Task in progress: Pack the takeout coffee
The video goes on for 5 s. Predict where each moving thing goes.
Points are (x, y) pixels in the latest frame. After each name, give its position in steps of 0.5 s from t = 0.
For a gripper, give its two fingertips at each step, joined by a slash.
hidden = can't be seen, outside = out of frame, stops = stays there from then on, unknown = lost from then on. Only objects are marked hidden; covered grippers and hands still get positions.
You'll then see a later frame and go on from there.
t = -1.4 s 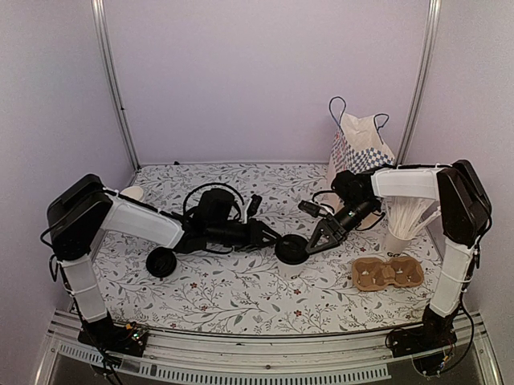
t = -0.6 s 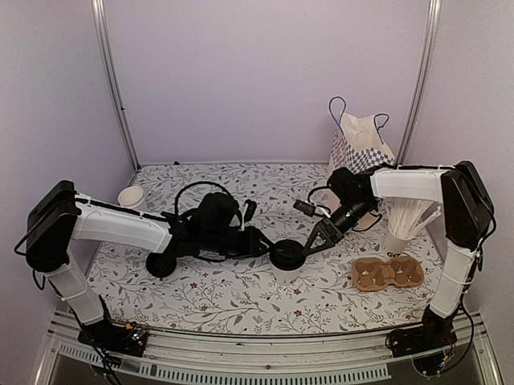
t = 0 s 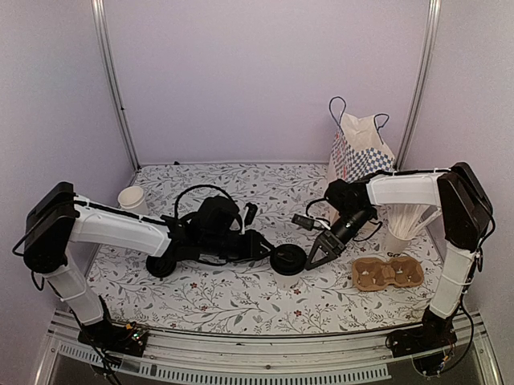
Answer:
white coffee cup with black lid: (288, 265) (288, 265) (288, 265) (288, 265) (285, 265) (282, 265) (281, 265) (281, 265) (281, 265) (280, 263) (248, 218)
robot's left gripper: (266, 256)/(273, 254) (266, 256)/(273, 254) (267, 257)/(274, 255) (270, 257)/(274, 256) (270, 253)/(274, 253) (255, 256)/(266, 257) (254, 242)/(270, 247) (269, 231)/(290, 256) (275, 243)/(291, 266) (274, 242)/(289, 260) (231, 184)/(250, 193)
robot's right gripper: (307, 268)/(308, 266) (305, 267)/(307, 267) (305, 266)/(307, 267) (306, 268)/(308, 269) (305, 267)/(307, 266) (301, 257)/(304, 252) (305, 248)/(307, 240) (337, 220)/(337, 202) (341, 233)/(342, 215) stops

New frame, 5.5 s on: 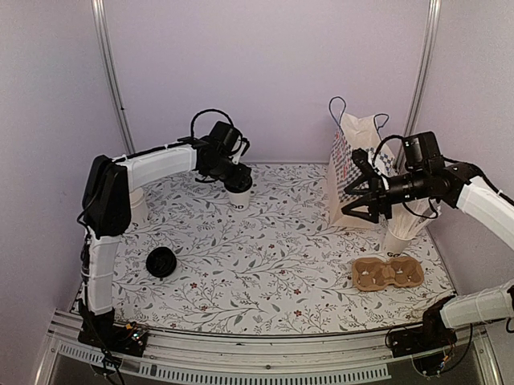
blue checkered paper bag: (358, 172) (358, 172) (358, 172) (358, 172) (352, 173) (337, 177) (318, 193) (285, 223) (254, 245) stops
robot's left gripper: (228, 175)/(246, 182) (230, 167)/(248, 173) (229, 169)/(249, 176) (217, 150)/(244, 158) (211, 166)/(240, 175) (197, 166)/(227, 174) (180, 158)/(210, 164) (165, 167)/(196, 172) (158, 159)/(188, 163) (176, 160)/(203, 166) (185, 192)/(215, 202)
robot's right gripper: (343, 210)/(346, 192) (342, 172)/(351, 156) (345, 151)/(359, 137) (336, 152)/(349, 142) (341, 148)/(341, 148) (332, 150)/(332, 150) (324, 169)/(324, 169) (304, 219)/(304, 219) (292, 245)/(290, 241) (307, 244)/(295, 221) (334, 226)/(327, 202)

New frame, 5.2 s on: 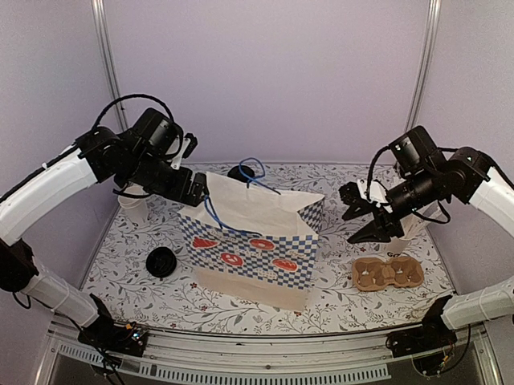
brown cardboard cup carrier: (388, 273) (388, 273) (388, 273) (388, 273) (388, 273) (388, 273) (388, 273) (382, 242) (367, 182) (347, 150) (300, 136)
paper cup of wrapped straws: (405, 218) (405, 218) (405, 218) (405, 218) (405, 218) (405, 218) (405, 218) (396, 210) (391, 213) stops
robot's left gripper: (175, 188)/(208, 197) (165, 160)/(198, 163) (167, 154)/(199, 157) (167, 154)/(199, 159) (167, 156)/(199, 161) (167, 156)/(199, 161) (169, 157)/(200, 163) (166, 161)/(197, 166) (178, 174)/(207, 180) (184, 184)/(210, 189) (188, 184)/(208, 187)
robot's right gripper: (349, 240)/(344, 218) (384, 276)/(384, 262) (391, 277)/(391, 265) (389, 275)/(388, 263) (389, 277)/(388, 266) (389, 278)/(387, 265) (388, 276)/(388, 266) (383, 253)/(382, 244) (373, 186)/(371, 175) (363, 165)/(360, 154) (308, 145)/(304, 135)

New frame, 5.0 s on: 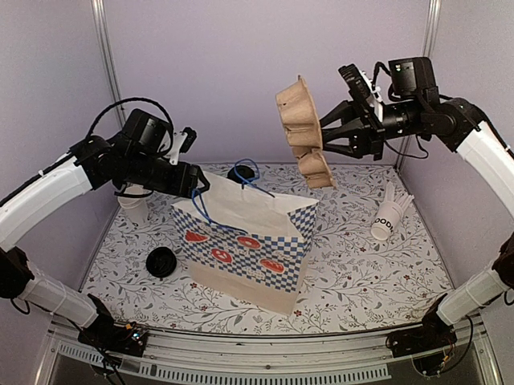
blue checkered paper bag: (246, 243) (246, 243) (246, 243) (247, 243) (254, 245) (263, 248) (272, 250) (281, 253) (283, 254) (283, 259) (283, 262)
brown cardboard cup carrier: (305, 134) (226, 164) (236, 190) (247, 212) (259, 216) hidden hidden hidden hidden hidden hidden
robot's left gripper: (188, 184)/(208, 187) (189, 188)/(206, 189) (187, 191)/(203, 191) (182, 175)/(202, 174) (163, 181)/(189, 180) (196, 228)/(216, 231) (211, 241)/(228, 247) (199, 234)/(217, 240) (197, 230)/(216, 237) (175, 185)/(198, 189) (185, 174)/(211, 175)
robot's right gripper: (314, 144)/(310, 133) (233, 169)/(231, 161) (231, 201)/(232, 194) (249, 217)/(250, 209) (263, 223)/(264, 215) (293, 264)/(293, 256) (291, 264)/(290, 255) (287, 275)/(286, 259) (285, 275)/(283, 255) (282, 266)/(276, 242) (280, 241)/(272, 209)

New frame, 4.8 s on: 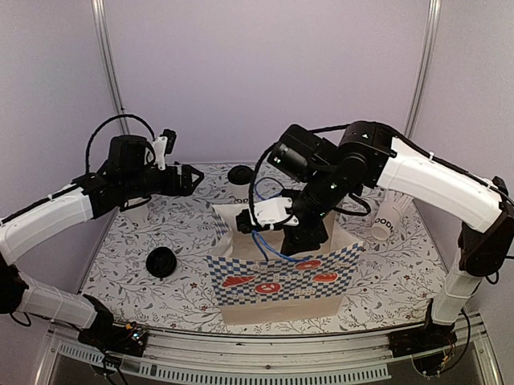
blue checkered paper bag: (283, 262) (283, 262) (283, 262) (283, 262) (283, 262) (283, 262) (283, 261) (290, 236) (297, 219) stops
robot's left gripper: (176, 174)/(202, 176) (205, 176)/(229, 176) (225, 172)/(246, 172) (228, 173)/(245, 173) (224, 154)/(241, 153) (212, 164)/(232, 164) (210, 165)/(231, 165) (212, 170)/(234, 171) (222, 168)/(242, 171) (229, 174)/(251, 177) (228, 175)/(247, 178)
robot's right gripper: (283, 255)/(277, 230) (287, 209)/(279, 161) (295, 180)/(294, 130) (299, 167)/(301, 122) (310, 180)/(311, 138) (297, 207)/(297, 177) (297, 209)/(297, 208) (321, 179)/(321, 179) (321, 183)/(321, 175) (320, 186)/(321, 170) (324, 180)/(325, 163)

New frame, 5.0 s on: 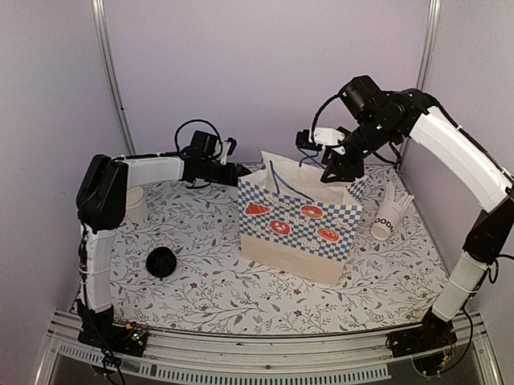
white coffee cup with black lid: (239, 184) (213, 187) (217, 231) (243, 259) (267, 283) (267, 283) (267, 283) (267, 283) (266, 283) (265, 284) (263, 286)
robot's left gripper: (229, 175)/(247, 178) (200, 174)/(221, 177) (203, 219)/(220, 230) (248, 258)/(263, 277) (258, 262)/(276, 287) (252, 240)/(271, 268) (199, 224)/(223, 240) (192, 223)/(216, 238) (192, 228)/(215, 242) (191, 222)/(215, 235) (189, 161)/(217, 170)
robot's right gripper: (323, 181)/(324, 164) (327, 167)/(329, 146) (340, 173)/(340, 150) (345, 204)/(344, 182) (353, 216)/(351, 192) (338, 223)/(331, 198) (301, 273)/(283, 243) (278, 290)/(258, 262) (273, 290)/(256, 264) (270, 289)/(255, 266) (269, 290)/(254, 266)

